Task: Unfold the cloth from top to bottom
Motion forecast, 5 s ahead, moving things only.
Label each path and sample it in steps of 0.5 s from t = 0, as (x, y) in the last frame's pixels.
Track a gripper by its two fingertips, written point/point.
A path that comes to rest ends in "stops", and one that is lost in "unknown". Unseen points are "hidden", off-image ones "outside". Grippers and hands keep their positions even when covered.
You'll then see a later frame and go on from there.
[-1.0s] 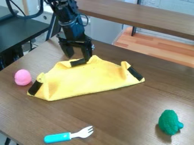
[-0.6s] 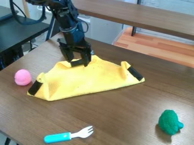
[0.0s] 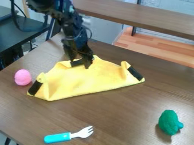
yellow cloth with black tabs: (85, 79) (85, 79) (85, 79) (85, 79) (85, 79) (86, 80) (86, 79) (86, 82) (87, 85) (90, 91) (90, 97)
black robot gripper: (72, 61)/(87, 69) (74, 57)/(89, 65) (74, 56)/(88, 65) (76, 59)/(85, 65) (79, 63)/(82, 65) (79, 62)/(82, 64) (82, 61)/(85, 62) (93, 79)/(96, 81) (101, 96)/(103, 97) (107, 107)/(110, 108) (109, 107)/(115, 110)

